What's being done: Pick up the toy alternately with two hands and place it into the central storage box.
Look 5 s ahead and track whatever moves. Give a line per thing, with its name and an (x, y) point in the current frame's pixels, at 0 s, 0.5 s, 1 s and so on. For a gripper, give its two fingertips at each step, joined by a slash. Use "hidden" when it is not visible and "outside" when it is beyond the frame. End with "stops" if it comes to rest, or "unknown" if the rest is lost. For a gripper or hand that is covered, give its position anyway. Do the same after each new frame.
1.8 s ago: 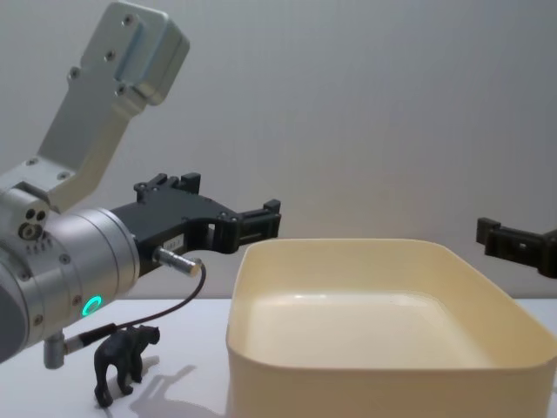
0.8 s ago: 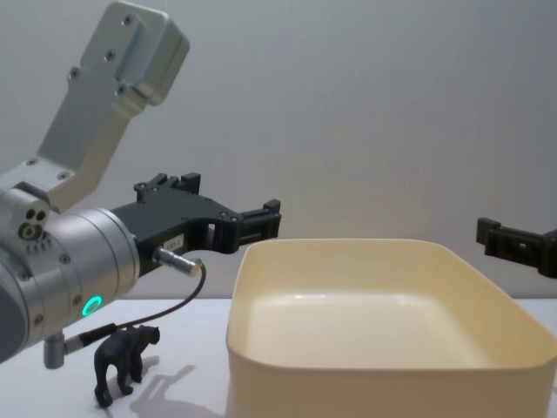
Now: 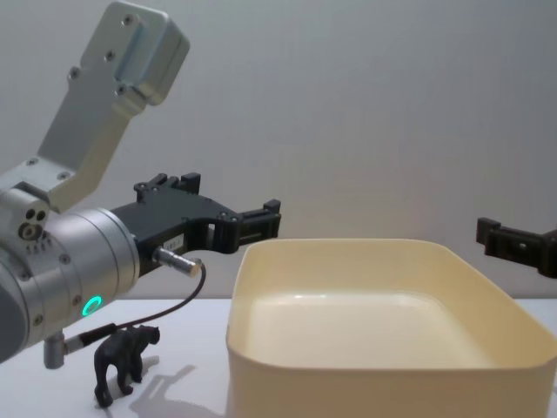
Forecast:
tan lioness toy: hidden hidden hidden hidden hidden hidden hidden hidden (528, 230) (459, 283) (390, 337)
robot's right gripper: (479, 227)/(555, 214) (500, 227)/outside outside outside outside outside outside outside (553, 203)/outside (435, 186)/(471, 180) (406, 187)/(471, 176)

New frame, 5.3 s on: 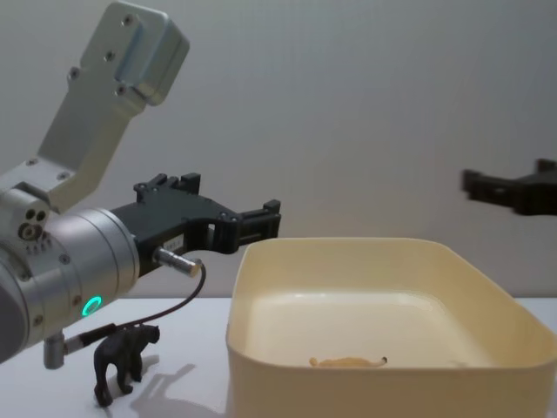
orange striped tiger toy: hidden hidden hidden hidden hidden hidden hidden hidden hidden (508, 234) (393, 331)
robot's right gripper: (462, 178)/(531, 167) outside outside outside outside outside outside outside outside (489, 202)/(510, 199) (399, 204)/(435, 199)

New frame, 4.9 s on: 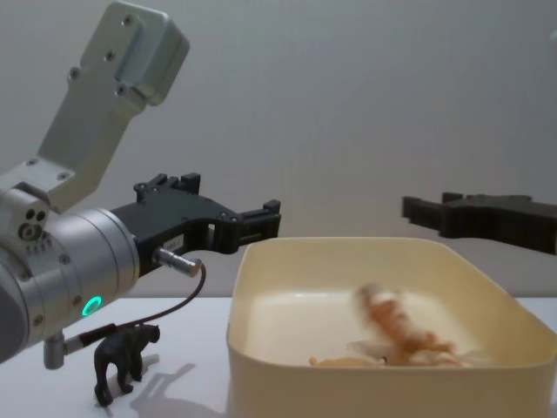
black panther toy: (125, 361) (125, 361) (125, 361) (125, 361) (125, 361) (125, 361) (125, 361) (125, 361) (114, 355) (131, 329) (156, 252)
orange striped tiger toy: (401, 329) (360, 337) (343, 340) stops
robot's left gripper: (191, 187)/(265, 214) (191, 187)/(265, 214) (191, 188)/(265, 215) (153, 224)/(230, 250) (74, 288)/(154, 311) (67, 328)/(143, 350) (72, 341)/(145, 358) (75, 345)/(145, 356) (91, 351)/(134, 356) (115, 332)/(137, 335) (141, 251)/(163, 256)
robot's right gripper: (408, 203)/(440, 199) (398, 199)/(456, 192) (485, 182)/(552, 178) (518, 175)/outside (528, 172)/outside stops

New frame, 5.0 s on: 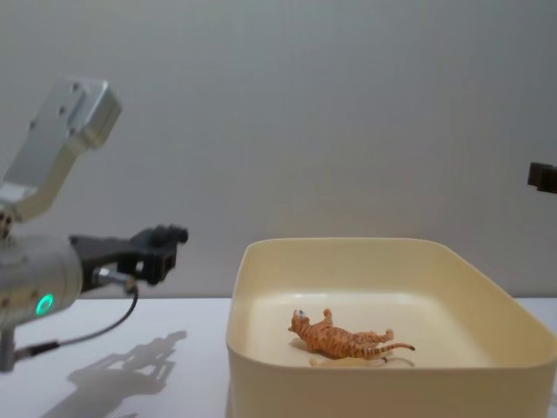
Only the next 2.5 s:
black panther toy: (156, 252) (211, 214) (262, 224) (279, 271) (296, 318) (310, 355)
orange striped tiger toy: (343, 340) (343, 340) (343, 339) (344, 334) (344, 330) (345, 327)
robot's left gripper: (141, 251)/(163, 256) (197, 211)/(218, 216) (260, 214)/(279, 220) (285, 204)/(327, 215) (286, 199)/(346, 215) (289, 198)/(349, 214)

